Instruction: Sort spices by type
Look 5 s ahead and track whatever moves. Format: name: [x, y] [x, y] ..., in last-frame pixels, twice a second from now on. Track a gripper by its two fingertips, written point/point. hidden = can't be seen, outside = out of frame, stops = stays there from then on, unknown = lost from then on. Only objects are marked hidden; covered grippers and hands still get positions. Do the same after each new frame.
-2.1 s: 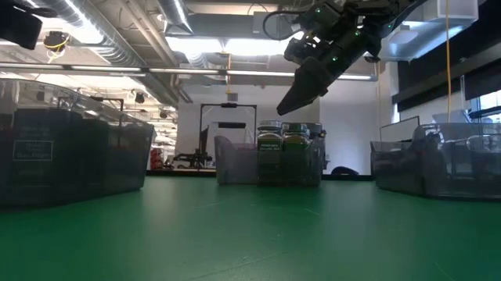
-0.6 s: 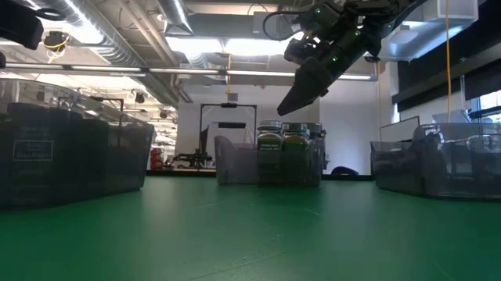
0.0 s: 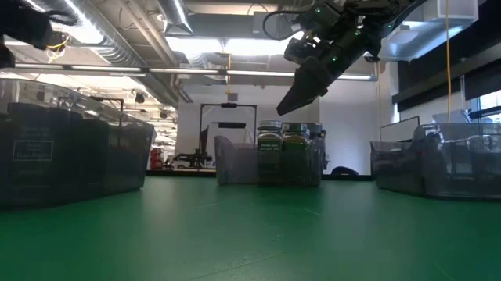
robot's left gripper: outside [29, 93]/[37, 86] [26, 111]/[37, 108] [33, 111]/[41, 106] [33, 106]/[43, 98] [24, 119]/[35, 117] [20, 109]/[2, 96] outside outside outside outside

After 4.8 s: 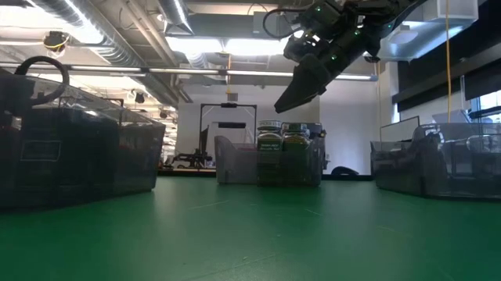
glass jar of green spice: hidden hidden hidden [102, 20] [162, 63] [221, 106] [275, 137] [280, 131] [289, 124] [298, 123] [301, 131]
robot's left gripper: outside outside outside [106, 48]/[89, 48] [193, 52]/[179, 58] [255, 116]/[233, 135] [278, 130]/[254, 152] [286, 123]/[260, 145] [293, 112]/[268, 136] [301, 110]/[274, 135] [284, 84]/[254, 113]
robot's right gripper: [276, 107]/[278, 112] [276, 106]/[279, 112] [283, 77]/[286, 89] [315, 71]/[307, 90] [376, 134]/[359, 141] [371, 86]/[354, 116] [316, 107]/[317, 126] [286, 92]/[294, 128] [289, 124]/[300, 153] [286, 121]/[293, 143] [299, 137]/[305, 151]

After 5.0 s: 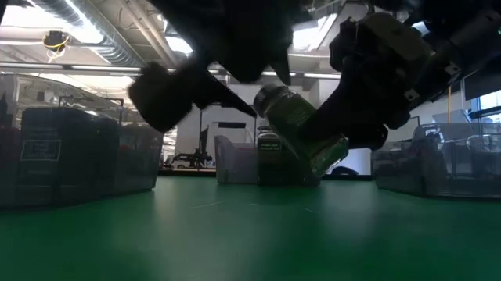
glass jar of green spice: [301, 131] [296, 111] [287, 91] [286, 87] [284, 73] [286, 67] [269, 62] [251, 56] [242, 66] [243, 97] [244, 128]
robot's left gripper: [284, 84]/[254, 113] [212, 17]/[205, 33] [199, 33]/[197, 20] [244, 27]/outside [270, 52]/[278, 15] [280, 49]/[287, 22] [282, 54]/[288, 32] [260, 33]/[264, 13] [237, 56]/[247, 47] [231, 84]/[244, 79] [238, 110]/[251, 107]
robot's right gripper: [299, 137]/[305, 151] [295, 123]/[299, 131] [285, 104]/[290, 114] [283, 97]/[287, 109] [279, 81]/[281, 96] [279, 74]/[279, 92] [277, 71]/[279, 92] [302, 77]/[300, 100] [306, 106]/[305, 120] [309, 115]/[307, 127] [309, 115]/[307, 127]

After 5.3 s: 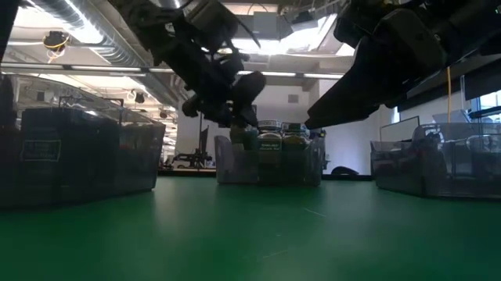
robot's left gripper: [242, 127]/[256, 125] [241, 137]/[255, 136] [239, 138]/[257, 136] [235, 94]/[252, 86] [214, 54]/[220, 30] [178, 29]/outside [142, 23]/outside [91, 50]/[53, 6] [18, 75]/[9, 62] outside/[18, 103] outside/[10, 136]

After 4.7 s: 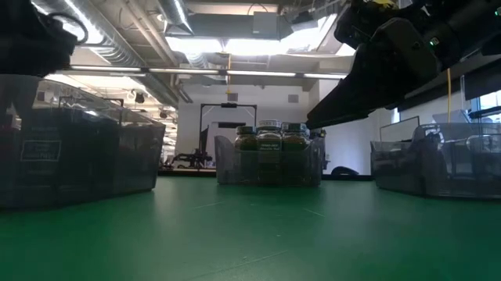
robot's left gripper: outside/[19, 117] outside/[3, 137] outside/[2, 140] outside outside/[5, 134] outside/[8, 133] [2, 118]/[19, 124] outside/[25, 112] outside/[24, 122] outside/[13, 152] outside/[13, 160]

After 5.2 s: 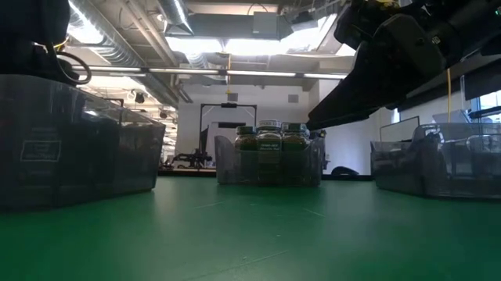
patterned smoked paprika tin: [8, 155] [9, 152] [57, 108] [120, 62] [193, 59] [244, 104] [269, 155] [272, 158] stops
robot's left gripper: outside/[15, 159] outside/[16, 157] [18, 126]/[35, 131] [138, 66]/[146, 57] [198, 63]/[205, 49] [263, 108]/[274, 96] [277, 159]/[288, 157] [275, 171]/[285, 173] [277, 168]/[290, 169] [278, 168]/[291, 169] [267, 131]/[280, 117]
robot's right gripper: [310, 119]/[308, 128] [310, 119]/[308, 128] [310, 120]/[309, 129] [312, 66]/[312, 90] [338, 69]/[336, 87] [352, 86]/[344, 100] stops

